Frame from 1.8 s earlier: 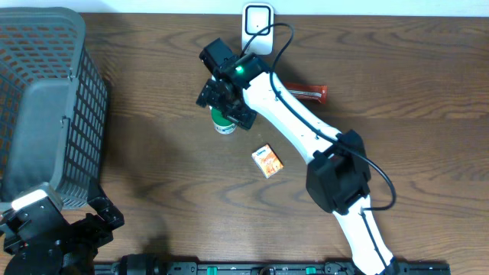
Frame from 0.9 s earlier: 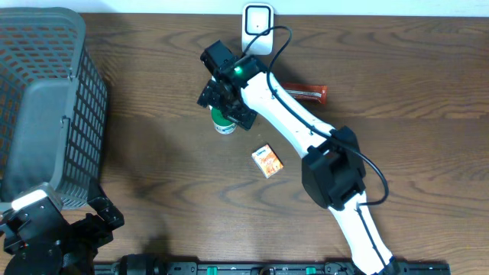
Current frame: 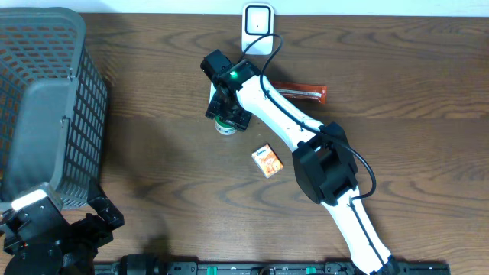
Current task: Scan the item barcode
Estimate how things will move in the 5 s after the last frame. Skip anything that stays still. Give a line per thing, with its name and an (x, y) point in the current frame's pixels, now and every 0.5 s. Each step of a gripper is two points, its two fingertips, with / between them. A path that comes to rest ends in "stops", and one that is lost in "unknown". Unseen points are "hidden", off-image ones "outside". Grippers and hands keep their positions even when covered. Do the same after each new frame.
white bottle with green cap: (225, 122) (229, 125) (235, 129) (234, 132) (231, 133) (231, 133) (231, 133) (231, 133) (231, 133) (234, 134) (238, 129)
robot's right gripper: (215, 117)/(235, 126) (214, 121)/(236, 124) (226, 138)/(250, 125) (212, 133)/(244, 120) (213, 130)/(249, 124) (213, 129)/(247, 125) (216, 135)/(244, 132) (218, 138)/(245, 135) (221, 141)/(244, 138) (222, 142)/(244, 139) (229, 138)/(252, 136)

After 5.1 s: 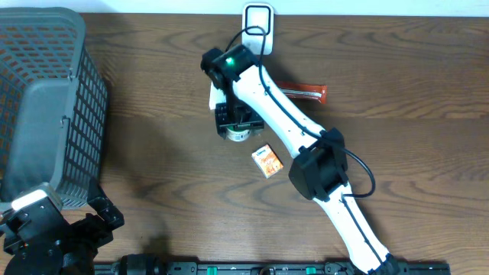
white bottle with green cap: (238, 128) (244, 99) (239, 86) (241, 65) (242, 41) hidden hidden hidden hidden hidden hidden
robot's right gripper: (227, 136)/(250, 134) (227, 99)/(247, 108) (224, 82)/(238, 97) (226, 80)/(241, 93) (229, 49)/(249, 49) (233, 8)/(256, 5) (242, 15)/(263, 12) (245, 9)/(267, 6) (258, 9)/(279, 7) (251, 10)/(272, 8) (252, 24)/(273, 21)

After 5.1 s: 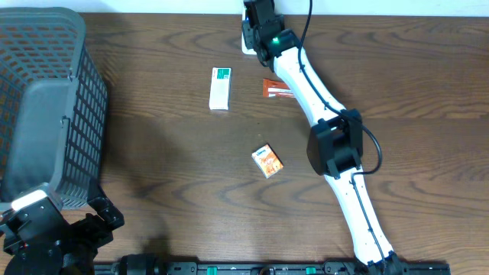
white bottle with green cap: hidden hidden (394, 61) (437, 97) (466, 128) (471, 133) stops
robot's right gripper: (252, 25)/(274, 21) (312, 43)/(338, 42) (384, 62)/(409, 72) (422, 101)/(442, 113) (446, 126)/(472, 146) (449, 126)/(478, 150) (483, 76)/outside (303, 54)/(340, 60) (239, 115)/(275, 119) (231, 146)/(262, 158) (237, 147)/(267, 161)

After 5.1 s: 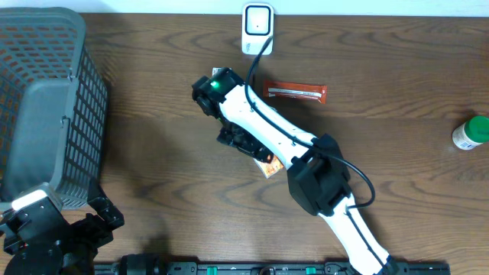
small orange tissue pack: (267, 160) (269, 161) (269, 161) (269, 161) (269, 161) (263, 162) (258, 158) (258, 151) stops
robot's right gripper: (242, 147)/(270, 163) (255, 154)/(278, 172) (253, 149)/(285, 152) (251, 155)/(283, 147) (254, 161)/(275, 153) (250, 155)/(265, 154) (249, 146)/(264, 151) (258, 125)/(276, 147) (255, 120)/(290, 117) (254, 138)/(277, 114) (246, 158)/(264, 132)

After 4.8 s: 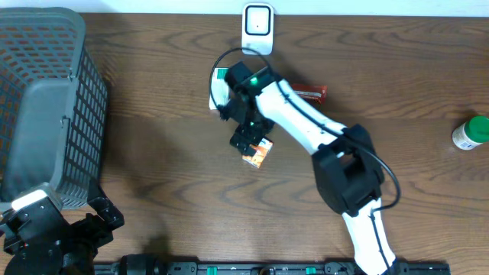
small orange tissue pack: (258, 151) (260, 151) (258, 154) (258, 154) (258, 154) (252, 158) (246, 149) (240, 142) (235, 135) (235, 110) (237, 59)
robot's right gripper: (244, 153)/(263, 127) (248, 163)/(265, 137) (242, 167)/(261, 142) (251, 165)/(266, 143) (252, 162)/(264, 147) (238, 166)/(256, 157) (231, 152)/(251, 155) (226, 136)/(243, 148) (222, 128)/(238, 145) (220, 102)/(233, 111) (226, 56)/(243, 56)

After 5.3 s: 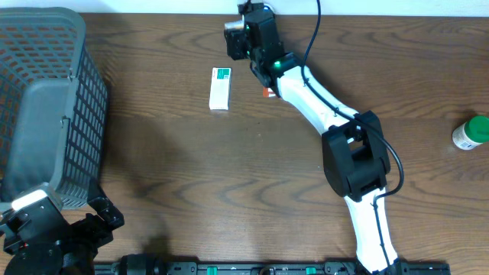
small orange tissue pack: (238, 28) (247, 23) (256, 18) (262, 15) (264, 13) (264, 11) (263, 15) (262, 18) (261, 18) hidden hidden
robot's right gripper: (228, 29)/(248, 27) (241, 21)/(261, 21) (246, 21)/(266, 20) (249, 21)/(269, 20) (251, 19)/(270, 18) (250, 11)/(271, 11) (249, 20)/(270, 19) (252, 21)/(273, 20) (258, 23)/(280, 20) (350, 53)/(375, 54) (449, 69)/(473, 81)

